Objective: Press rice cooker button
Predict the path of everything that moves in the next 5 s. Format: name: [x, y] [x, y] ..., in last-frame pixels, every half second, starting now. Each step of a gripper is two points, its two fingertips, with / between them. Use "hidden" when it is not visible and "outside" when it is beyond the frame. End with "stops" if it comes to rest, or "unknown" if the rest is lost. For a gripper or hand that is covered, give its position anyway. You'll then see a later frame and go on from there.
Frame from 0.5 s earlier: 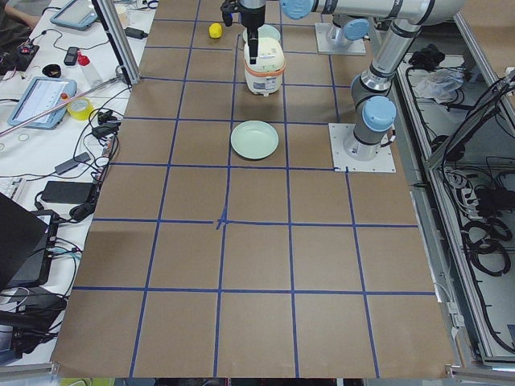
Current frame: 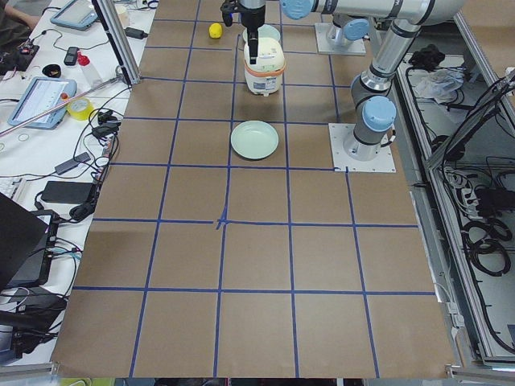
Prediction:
white rice cooker lid: [265, 55] [265, 55] [265, 55] [265, 55] [265, 55] [265, 55] [265, 55] [265, 55] [265, 55] [265, 52] [268, 43]
right gripper: [257, 23]/[257, 19] [257, 23]/[257, 20] [257, 23]/[257, 20] [258, 23]/[258, 21] [259, 25]/[259, 23] [261, 31]/[261, 29] [262, 37]/[262, 35] [263, 41]/[263, 39] [263, 41]/[263, 40] [263, 40]/[263, 38] [261, 30]/[261, 28]

